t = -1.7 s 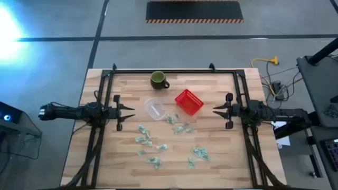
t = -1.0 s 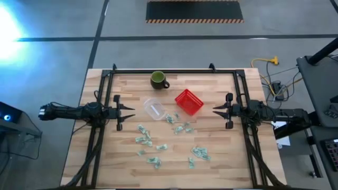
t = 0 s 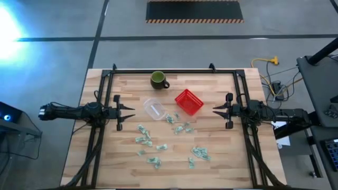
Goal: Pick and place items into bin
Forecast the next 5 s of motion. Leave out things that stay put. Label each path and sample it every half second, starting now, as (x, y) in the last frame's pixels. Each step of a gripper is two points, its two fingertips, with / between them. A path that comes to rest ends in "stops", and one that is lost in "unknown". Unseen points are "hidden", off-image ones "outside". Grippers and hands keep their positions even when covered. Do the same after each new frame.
robot's left gripper: (136, 111)/(136, 115) (136, 111)/(136, 115) (136, 111)/(136, 115) (131, 105)/(132, 109) (133, 102)/(134, 106) (141, 119)/(140, 124) (140, 122)/(140, 126) (140, 124)/(140, 128) (140, 125)/(140, 128) (141, 126)/(141, 129) (141, 128)/(140, 128)
robot's right gripper: (212, 111)/(213, 109) (212, 111)/(213, 109) (213, 110)/(213, 108) (219, 104)/(220, 102) (215, 111)/(214, 109) (211, 123)/(210, 121) (206, 125)/(206, 123) (198, 131)/(197, 128) (193, 139)/(192, 137) stops

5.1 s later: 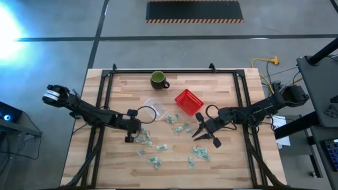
green wrapped candy: (142, 129) (146, 123) (152, 113) (156, 111) stops
robot's left gripper: (141, 128)/(141, 128) (146, 118)/(146, 118) (151, 108)/(151, 108) (154, 107)/(154, 108) (150, 105)/(151, 109) (144, 104)/(145, 110) (141, 105)/(141, 110) stops
robot's right gripper: (193, 140)/(192, 138) (193, 139)/(191, 137) (191, 138)/(190, 136) (191, 139)/(190, 137) (191, 136)/(190, 133) (188, 133)/(187, 131) (188, 132)/(187, 130) (193, 130)/(193, 128) stops

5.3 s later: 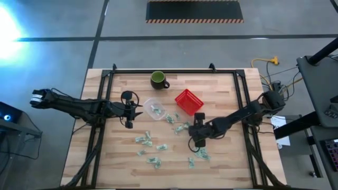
green wrapped candy: (190, 129) (190, 129) (189, 129) (189, 128) (189, 127) (188, 122) (188, 109) (188, 107) stops
robot's left gripper: (142, 106)/(142, 111) (142, 106)/(142, 111) (142, 106)/(142, 111) (142, 106)/(142, 111) (142, 106)/(142, 111) (142, 106)/(142, 111) (143, 107)/(143, 112) (145, 108)/(145, 113) (143, 116)/(142, 121) (146, 127)/(145, 130) (148, 131)/(147, 134)
robot's right gripper: (192, 129)/(192, 129) (191, 130)/(191, 130) (190, 132)/(191, 128) (190, 131)/(191, 127) (190, 129)/(190, 129) (189, 127)/(189, 127) (190, 107)/(190, 107) (191, 104)/(192, 103) (191, 107)/(193, 103) (192, 118)/(192, 115) (192, 118)/(193, 116)

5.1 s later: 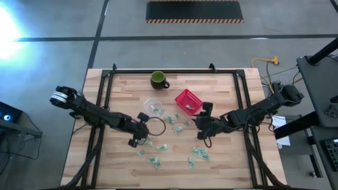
green wrapped candy: (147, 135) (147, 135) hidden hidden hidden hidden hidden hidden (155, 111) stops
robot's left gripper: (148, 132)/(147, 135) (150, 134)/(148, 137) (150, 135)/(149, 138) (147, 138)/(147, 140) (149, 136)/(149, 136) (154, 120)/(154, 120) (155, 109)/(155, 109) (155, 108)/(155, 108) (155, 105)/(154, 108) (146, 108)/(146, 112) (139, 110)/(139, 113)
robot's right gripper: (192, 118)/(193, 116) (192, 118)/(193, 116) (192, 118)/(193, 116) (192, 118)/(193, 116) (192, 118)/(193, 116) (192, 118)/(193, 116) (192, 118)/(192, 116) (192, 118)/(192, 116) (191, 123)/(191, 121) (182, 134)/(181, 132) (177, 135)/(177, 133)

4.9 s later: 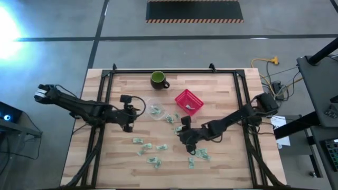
green wrapped candy: (178, 129) (178, 129) (178, 129) (177, 129) (177, 129) (177, 128) (180, 124) (184, 114) (190, 103) (192, 104) (194, 104)
robot's right gripper: (177, 135)/(177, 133) (178, 134)/(178, 130) (179, 134)/(178, 130) (178, 133)/(177, 129) (178, 132)/(178, 128) (178, 130)/(178, 130) (180, 127)/(180, 127) (185, 114)/(185, 114) (191, 104)/(191, 104) (191, 105)/(192, 103) (193, 106)/(195, 103)

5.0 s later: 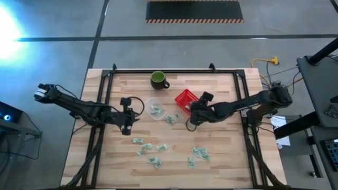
robot's left gripper: (140, 116)/(140, 119) (142, 134)/(141, 137) (139, 140)/(138, 144) (140, 139)/(140, 143) (141, 140)/(141, 143) (141, 141)/(141, 141) (144, 130)/(144, 130) (151, 117)/(151, 117) (155, 110)/(155, 110) (157, 109)/(157, 109) (157, 108)/(157, 108)
robot's right gripper: (193, 106)/(195, 103) (194, 119)/(195, 115) (194, 121)/(195, 118) (194, 121)/(195, 118) stops

